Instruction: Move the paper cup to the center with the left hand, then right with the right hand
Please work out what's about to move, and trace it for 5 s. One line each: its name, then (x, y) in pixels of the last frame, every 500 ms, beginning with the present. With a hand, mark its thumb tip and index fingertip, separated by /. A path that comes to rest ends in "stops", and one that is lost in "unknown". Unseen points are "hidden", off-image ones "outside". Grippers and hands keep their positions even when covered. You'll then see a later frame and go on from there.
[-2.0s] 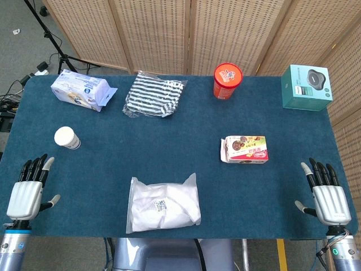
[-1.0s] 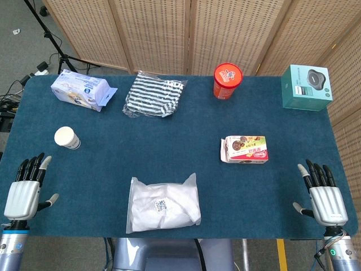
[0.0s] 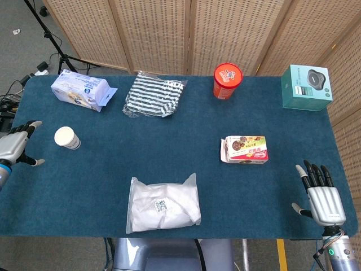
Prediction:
white paper cup: (67, 138) (67, 138) (67, 138) (67, 138) (67, 138) (67, 138) (67, 138) (68, 139) (72, 134) (108, 137) (144, 133)
left hand: (44, 161)/(41, 123) (49, 144)/(47, 110) (53, 147)/(54, 117) (57, 149)/(59, 121) (61, 151)/(62, 123) (62, 151)/(64, 125) (63, 150)/(65, 126) (63, 147)/(65, 126) (67, 143)/(70, 121) (100, 146)/(109, 123) (137, 142)/(147, 119)

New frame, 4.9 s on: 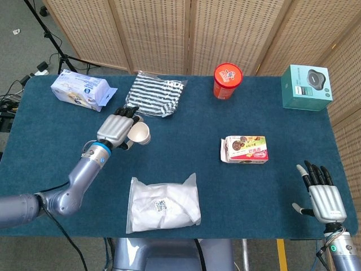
white paper cup: (139, 133) (163, 133) (169, 138) stops
left hand: (132, 142)/(142, 119) (155, 141)/(166, 120) (161, 146)/(172, 122) (159, 145)/(172, 114) (130, 131)/(136, 94) (78, 166)/(71, 129) (62, 180)/(52, 145) (60, 178)/(50, 143) (60, 177)/(49, 142) (60, 177)/(50, 143) (62, 178)/(53, 144)
right hand: (293, 204)/(298, 165) (297, 202)/(303, 164) (299, 202)/(306, 164) (298, 202)/(305, 164) (296, 202)/(302, 165) (293, 195)/(298, 157) (260, 172)/(255, 132) (204, 160)/(190, 123) (180, 156)/(168, 121) (173, 155)/(162, 121) (173, 155)/(163, 123)

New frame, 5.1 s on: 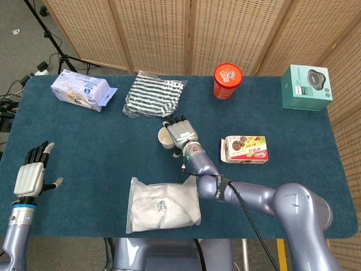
white paper cup: (168, 137) (166, 136) (167, 136) (171, 137) (172, 138) (172, 138) (171, 139) (171, 140) (169, 140) (175, 133) (199, 121)
right hand: (174, 155)/(164, 123) (172, 154)/(162, 123) (172, 152)/(162, 122) (174, 151)/(166, 123) (175, 151)/(168, 124) (174, 148)/(168, 125) (175, 148)/(168, 126) (174, 148)/(167, 127) (171, 148)/(164, 127) (177, 141)/(170, 119) (199, 130)/(195, 108)

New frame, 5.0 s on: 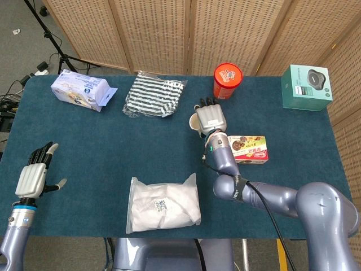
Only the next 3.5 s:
white paper cup: (199, 121) (216, 119) (240, 116) (251, 120) (254, 125) (253, 130) stops
right hand: (199, 130)/(195, 108) (217, 128)/(214, 104) (240, 124)/(240, 101) (252, 129)/(252, 106) (255, 133)/(255, 111) (255, 137)/(256, 114) (255, 137)/(256, 105) (252, 137)/(250, 100)

